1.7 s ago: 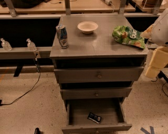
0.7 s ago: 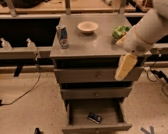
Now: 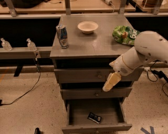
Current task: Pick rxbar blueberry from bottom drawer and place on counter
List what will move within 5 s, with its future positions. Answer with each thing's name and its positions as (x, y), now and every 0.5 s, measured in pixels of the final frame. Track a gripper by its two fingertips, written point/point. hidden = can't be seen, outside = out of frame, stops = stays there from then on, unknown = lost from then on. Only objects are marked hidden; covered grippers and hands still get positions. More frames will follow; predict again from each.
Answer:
robot gripper: (109, 64)/(104, 90) (109, 66)/(104, 91) (106, 72)/(103, 98) (101, 82)/(100, 108) (96, 91)/(97, 118) (96, 91)/(94, 117) (98, 92)/(94, 117) (99, 97)/(95, 118) (98, 104)/(95, 119) (98, 107)/(94, 122) (98, 107)/(93, 122)

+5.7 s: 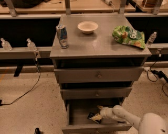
dark blue snack bar: (94, 118) (94, 118) (94, 118) (95, 118) (95, 120) (95, 120) (95, 119) (96, 118) (98, 117) (100, 115) (99, 109)
robot gripper: (97, 106)/(92, 119) (95, 109)/(91, 120) (94, 111)/(91, 122) (94, 113)/(91, 120) (93, 115)/(92, 122) (93, 115)/(92, 122) (93, 115)/(92, 121) (95, 113)/(94, 120) (96, 111)/(96, 119) (97, 110)/(97, 118) (97, 104)/(98, 112)

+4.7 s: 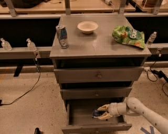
dark blue snack bar: (100, 115) (101, 106) (104, 96) (105, 93) (107, 85) (111, 73) (113, 63) (115, 55) (116, 42) (117, 38) (114, 38)
robot gripper: (97, 110)/(98, 118) (98, 101)/(99, 109) (102, 91)/(103, 99) (102, 87)/(103, 96) (104, 79)/(104, 88) (109, 67)/(109, 77) (111, 57)/(111, 68) (112, 48)/(112, 60) (115, 35)/(114, 46) (116, 30)/(115, 42) (113, 31)/(112, 42)

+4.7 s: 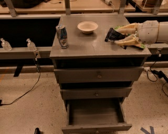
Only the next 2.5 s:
dark blue snack bar: (117, 38) (113, 38) (108, 39) (105, 39) (104, 39) (103, 45)
robot gripper: (116, 30)/(115, 42) (112, 31)/(110, 41) (107, 32)/(105, 41) (104, 32)/(101, 41) (103, 31)/(100, 40) (109, 25)/(101, 48)

